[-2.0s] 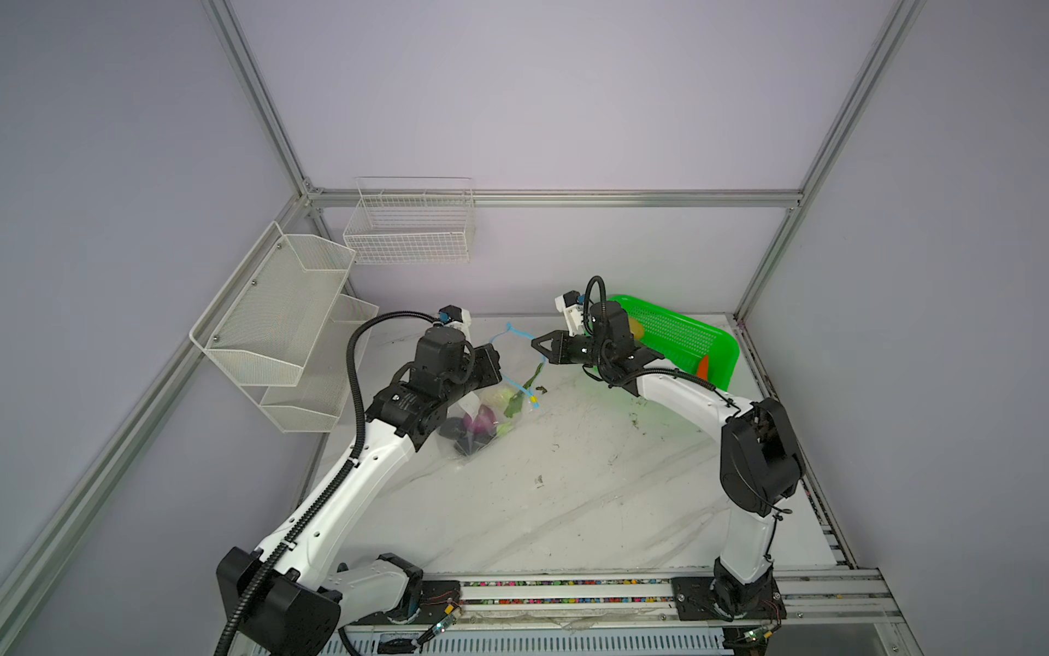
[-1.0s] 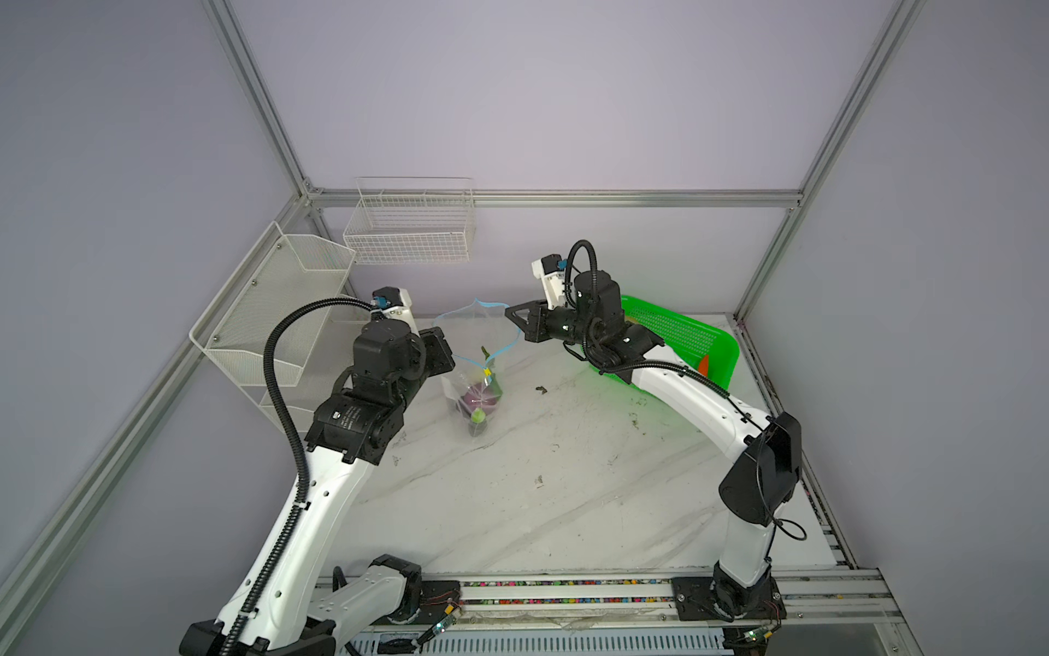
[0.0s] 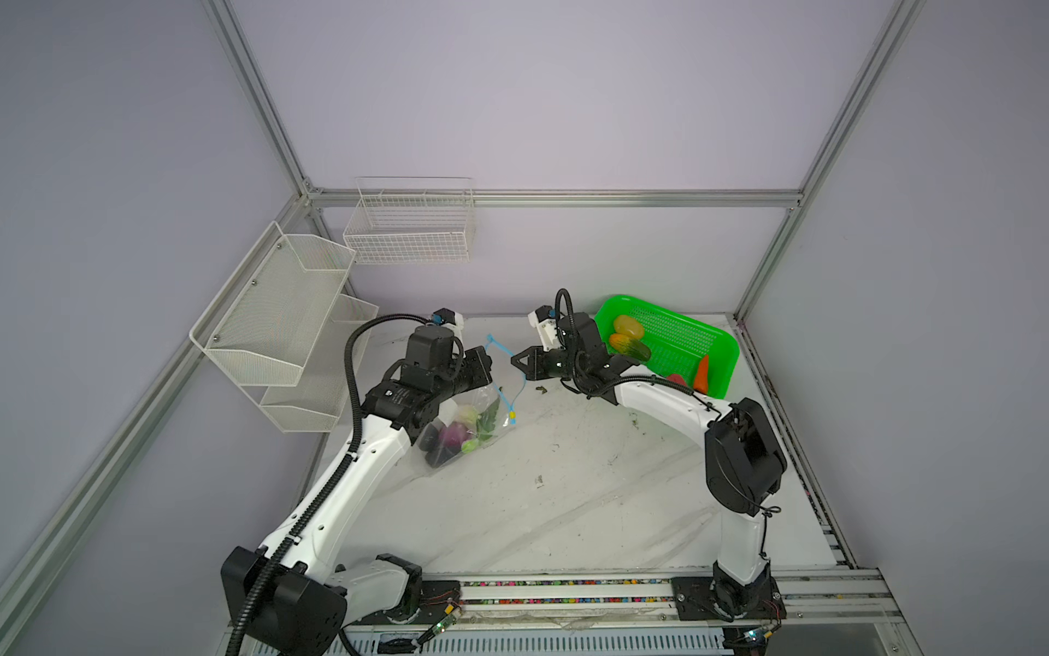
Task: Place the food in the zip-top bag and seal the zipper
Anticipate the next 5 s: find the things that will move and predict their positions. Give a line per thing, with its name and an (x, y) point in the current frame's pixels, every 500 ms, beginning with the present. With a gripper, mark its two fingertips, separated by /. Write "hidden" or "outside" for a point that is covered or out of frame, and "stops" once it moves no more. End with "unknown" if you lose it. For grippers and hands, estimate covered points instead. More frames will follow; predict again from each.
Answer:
clear zip-top bag with blue zipper: (472, 405) (480, 413) (488, 416) stops
tan potato: (628, 328) (628, 328) hidden (628, 328) (628, 328) (628, 328) (628, 328) (625, 329) (627, 321) (608, 338) (568, 376)
green leafy vegetable: (487, 420) (492, 426) (495, 431) stops
robot's left gripper: (490, 361)/(491, 361) (504, 368)/(505, 368) (519, 377)/(520, 377) (530, 387)/(531, 387) (534, 393)/(535, 393) (535, 393)/(536, 393) (536, 391)/(536, 391) stops
robot's right gripper: (511, 361)/(512, 361) (514, 356)/(528, 354) (588, 319)/(613, 317) (625, 318)/(649, 318) (620, 319)/(643, 316) (615, 326)/(640, 322) (613, 324)/(637, 321) (612, 332)/(634, 329) (616, 316)/(639, 315) (598, 344)/(621, 343) (557, 385)/(576, 381)

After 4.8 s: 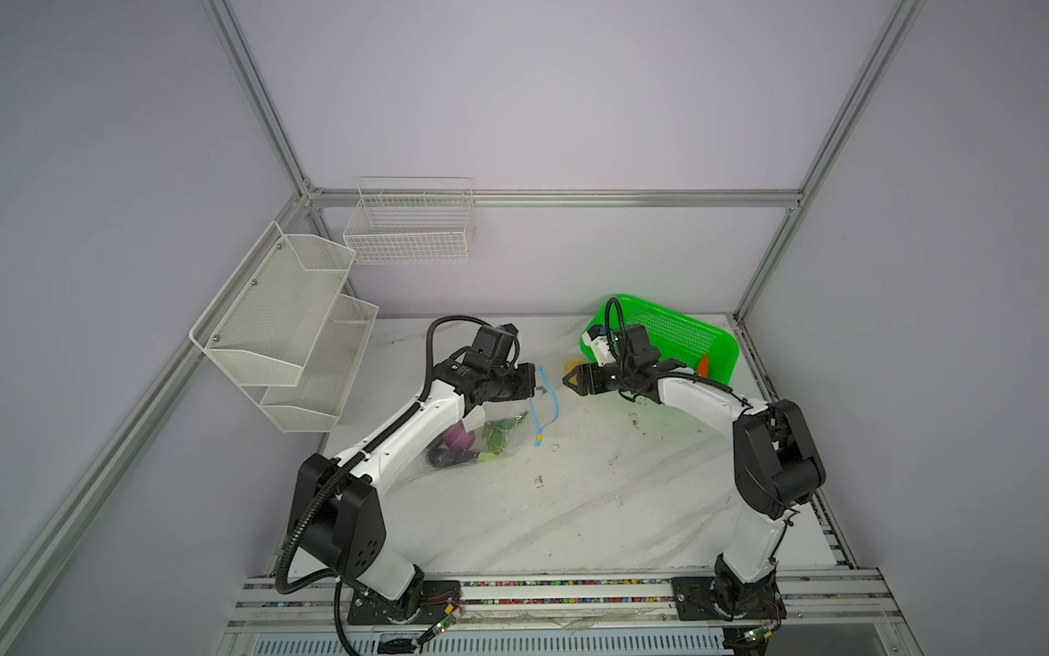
tan potato: (575, 372) (553, 382) (545, 387) (543, 390) (543, 392) (507, 425) stops
robot's right gripper: (566, 380)/(586, 377) (538, 387)/(556, 383) (530, 394)/(547, 390) (529, 395)/(547, 390) (528, 395)/(548, 390) (528, 395)/(549, 390) (545, 371)/(568, 365) (600, 331)/(627, 337) (632, 328)/(661, 347) (635, 344)/(661, 364) (632, 344)/(655, 360)

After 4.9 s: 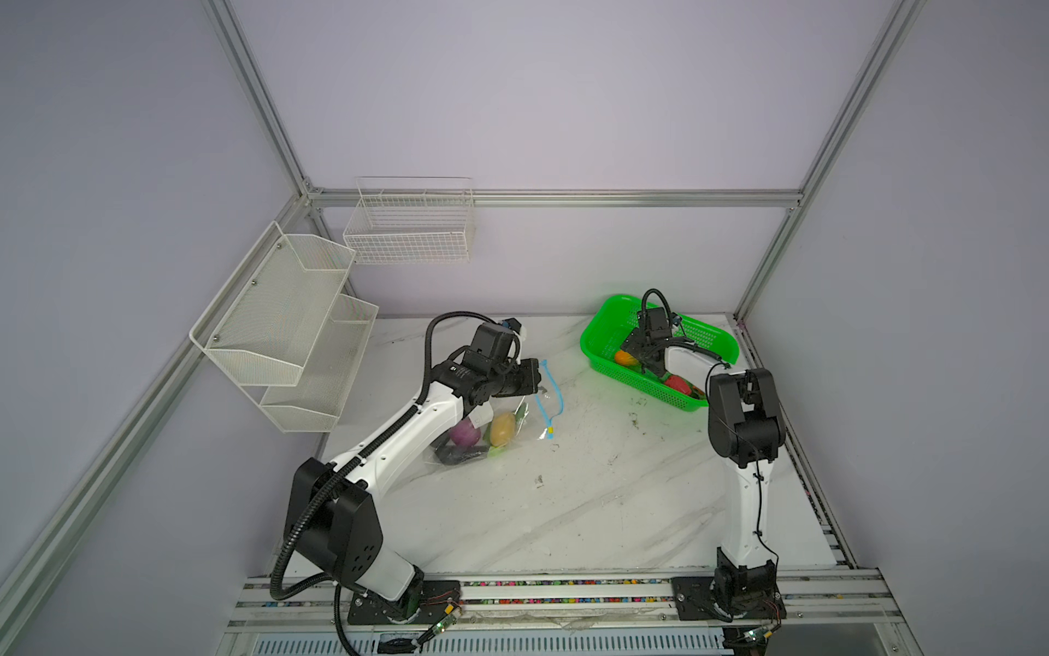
orange and green papaya: (634, 356) (637, 356) (636, 350) (629, 343) (611, 350) (587, 364) (575, 367) (566, 373) (560, 382) (554, 389) (550, 395)
robot's right gripper: (632, 343)/(657, 361) (635, 344)/(653, 356) (633, 341)/(648, 350) (626, 327)/(639, 334) (625, 325)/(637, 332) (585, 353)/(596, 358) (572, 356)/(582, 361) (564, 361)/(574, 365) (557, 373)/(568, 377) (551, 383)/(562, 387) (546, 385)/(558, 388)

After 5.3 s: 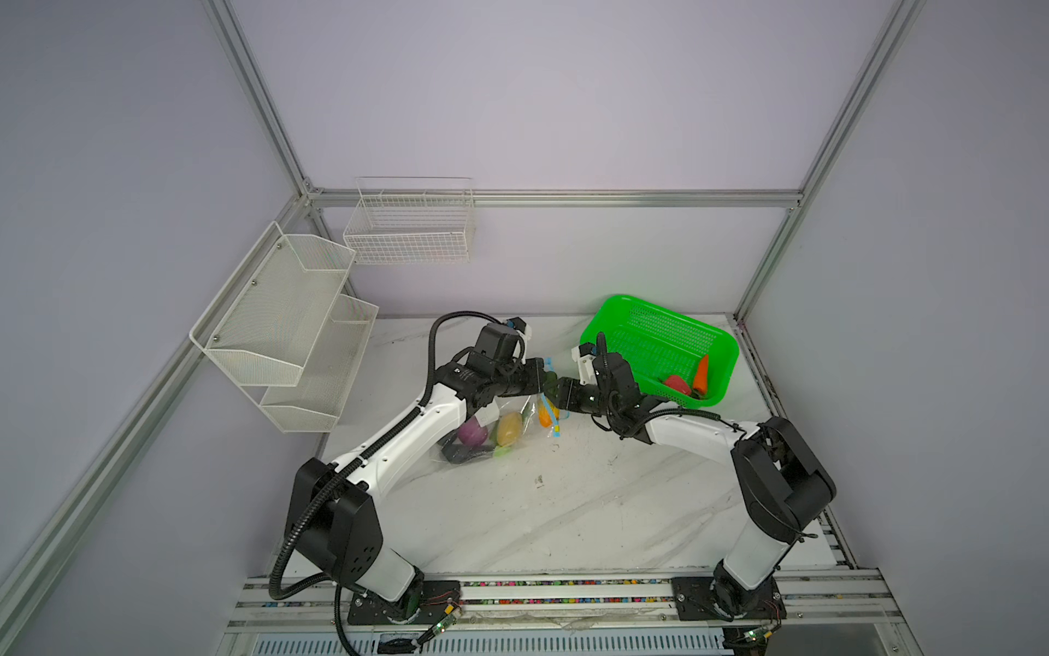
orange and green papaya: (547, 400) (544, 400) (540, 406) (535, 413) stops
robot's right gripper: (543, 390)/(555, 392) (540, 391)/(551, 391) (540, 397)/(552, 396) (540, 399)/(555, 398) (537, 401)/(554, 399) (544, 393)/(562, 391) (580, 363)/(605, 362) (639, 334)/(669, 340) (650, 363)/(684, 368) (660, 376)/(695, 386) (646, 376)/(679, 387)

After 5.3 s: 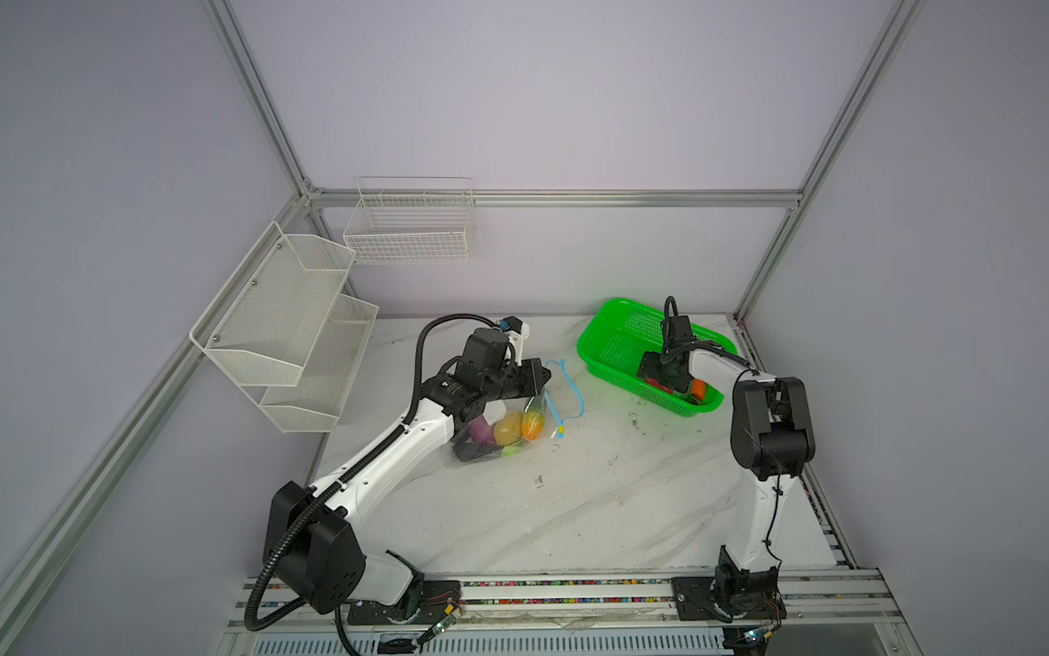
red pepper: (661, 384) (658, 382) (659, 382) (658, 381) (654, 375) (649, 370) (643, 362) (639, 358) (605, 362) (583, 377) (563, 391)
robot's right gripper: (642, 372)/(670, 383) (635, 373)/(666, 385) (637, 376)/(663, 385) (637, 374)/(660, 383) (635, 363)/(656, 372) (634, 354)/(655, 363) (628, 348)/(648, 358) (627, 339)/(643, 351) (597, 342)/(608, 355) (567, 359)/(578, 372) (552, 371)/(564, 383)

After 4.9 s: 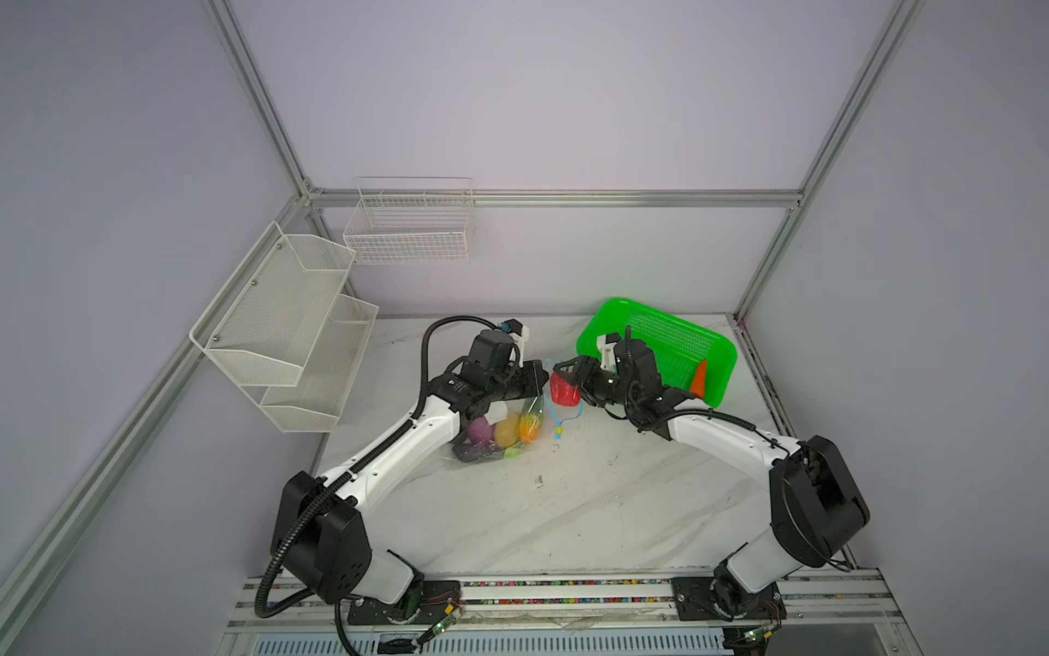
red pepper: (566, 389) (557, 397) (551, 400) (544, 404) (539, 405) (533, 423) (531, 423) (533, 424) stops
robot's right gripper: (555, 368)/(567, 381) (545, 381)/(557, 393) (538, 380)/(550, 392) (532, 381)/(544, 392) (527, 385)/(539, 397) (522, 385)/(537, 400) (519, 385)/(533, 399) (526, 386)/(544, 399) (542, 387)/(563, 398) (554, 379)/(575, 391) (607, 338)/(633, 348)

